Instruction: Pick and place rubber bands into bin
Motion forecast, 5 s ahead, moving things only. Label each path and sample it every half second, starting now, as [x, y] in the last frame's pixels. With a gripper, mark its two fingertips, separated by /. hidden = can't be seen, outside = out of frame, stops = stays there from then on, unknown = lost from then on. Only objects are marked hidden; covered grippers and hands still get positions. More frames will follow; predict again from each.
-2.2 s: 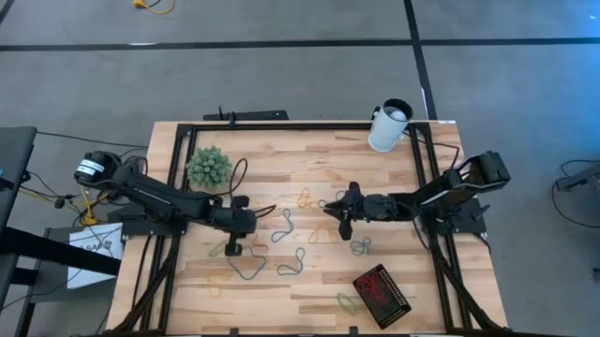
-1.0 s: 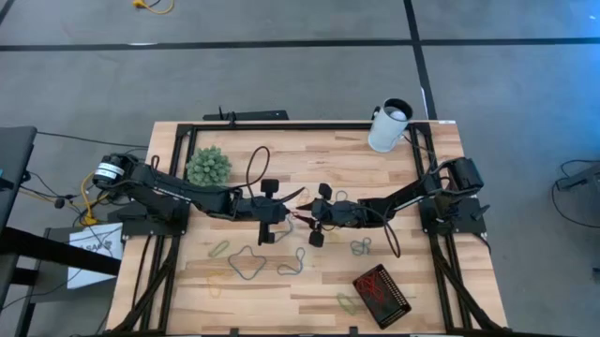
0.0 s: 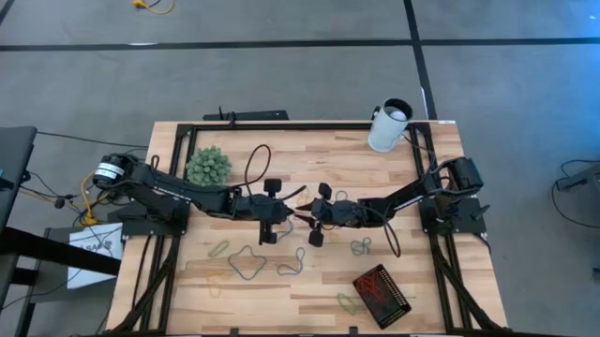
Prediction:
red rubber band: [293, 217] [299, 216] [319, 224] [352, 259] [368, 283] [375, 288] [372, 285] [369, 285] [368, 287] hidden hidden
robot's left gripper: [294, 211]/[294, 211] [292, 203]/[292, 203] [286, 189]/[286, 193] [282, 180]/[283, 184] [282, 180]/[283, 184] [282, 180]/[283, 184] [282, 180]/[283, 184] [282, 180]/[283, 184] [282, 178]/[283, 183] [279, 171]/[280, 175] [277, 173]/[278, 177]
robot's right gripper: [294, 214]/[295, 209] [296, 211]/[296, 211] [313, 206]/[313, 206] [349, 247]/[349, 247] [369, 270]/[369, 270] [386, 286]/[386, 286] [382, 282]/[382, 282] [375, 285]/[375, 285] [377, 280]/[377, 280] [375, 277]/[375, 277] [378, 281]/[378, 281]

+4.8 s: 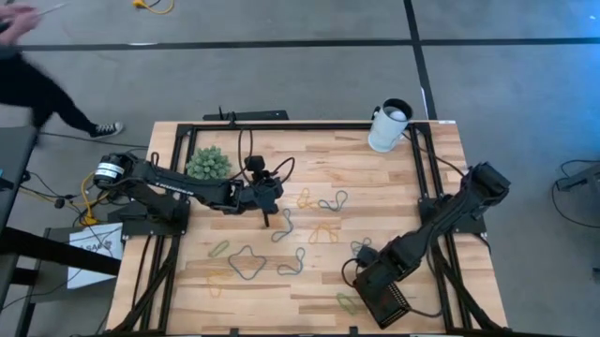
robot's left gripper: [277, 172]/[279, 177] [277, 173]/[278, 177] [272, 162]/[273, 166] [264, 155]/[266, 159] [250, 145]/[253, 149] [222, 163]/[224, 167] stops
robot's right gripper: [377, 281]/[377, 281] [375, 286]/[376, 283] [376, 287]/[378, 283] [380, 286]/[382, 283] [366, 244]/[367, 242] [368, 211]/[369, 208] [368, 222]/[369, 219] [364, 227]/[366, 224] [368, 253]/[368, 250] [359, 252]/[360, 249] [360, 246]/[361, 243]

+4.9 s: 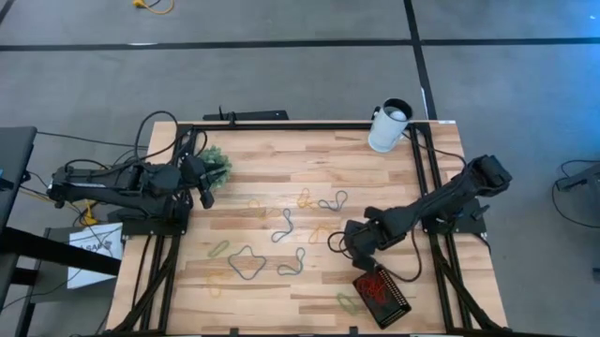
robot's right gripper: [359, 244]/[359, 241] [364, 246]/[364, 243] [359, 244]/[359, 243] [368, 246]/[368, 246] [389, 292]/[389, 291] [389, 300]/[389, 300] [387, 300]/[388, 297] [388, 292]/[389, 286] [374, 217]/[375, 212] [344, 195]/[344, 191] [333, 208]/[333, 204]

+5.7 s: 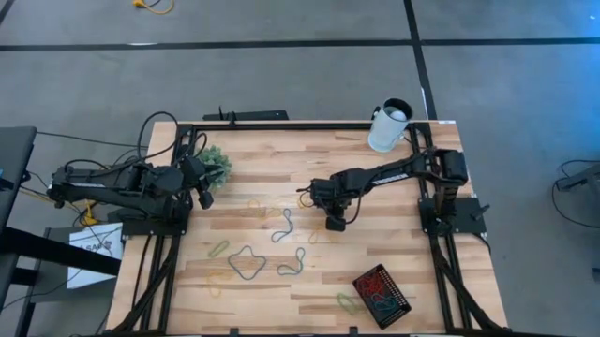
robot's left gripper: [222, 167]/[224, 171] [222, 167]/[224, 171] [222, 168]/[224, 172] [223, 169]/[225, 173] [223, 170]/[225, 174] [223, 170]/[225, 174] [223, 170]/[225, 174] [223, 170]/[225, 174] [223, 170]/[225, 174] [225, 173]/[227, 177] [247, 204]/[247, 208]
robot's right gripper: [330, 212]/[331, 208] [341, 214]/[341, 213] [360, 228]/[360, 228] [378, 294]/[378, 294] [377, 317]/[377, 317] [381, 309]/[381, 309] [385, 303]/[385, 303] [381, 296]/[382, 293] [379, 299]/[382, 295] [381, 303]/[384, 298] [353, 241]/[356, 235]

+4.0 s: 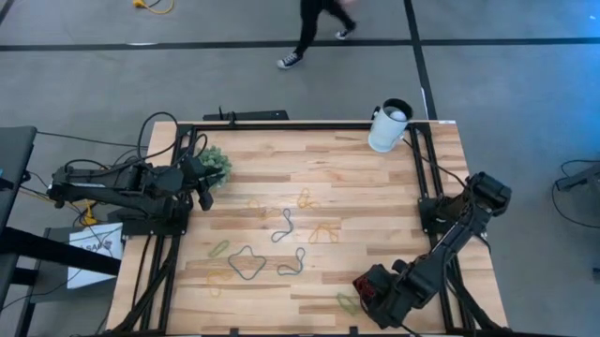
robot's left gripper: [223, 170]/[225, 174] [225, 173]/[227, 177] [247, 204]/[247, 208] [276, 226]/[277, 231] [295, 231]/[296, 235] [293, 226]/[295, 230] stops
robot's right gripper: [379, 299]/[382, 295] [381, 303]/[384, 298] [353, 241]/[356, 235] [342, 201]/[346, 197] [337, 207]/[340, 203] [358, 185]/[362, 180] [353, 214]/[354, 210] [351, 227]/[352, 222] stops

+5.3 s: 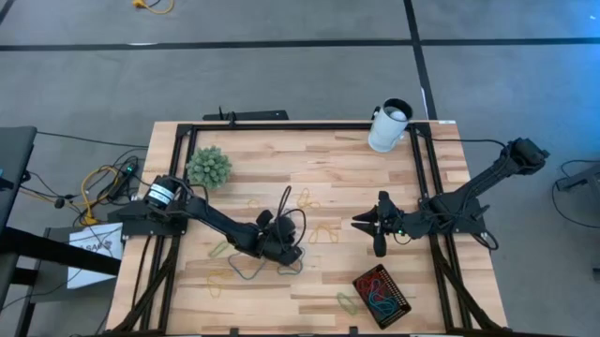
blue rubber band: hidden hidden [359, 285] [375, 295] [384, 301] stops
robot's left gripper: [289, 228]/[292, 231] [316, 246]/[316, 246] [358, 283]/[358, 284] [380, 300]/[380, 300] [382, 296]/[382, 296] [386, 297]/[386, 297] [381, 300]/[381, 303] [380, 296]/[379, 302] [309, 240]/[310, 246] [253, 224]/[256, 229] [256, 256]/[259, 260]

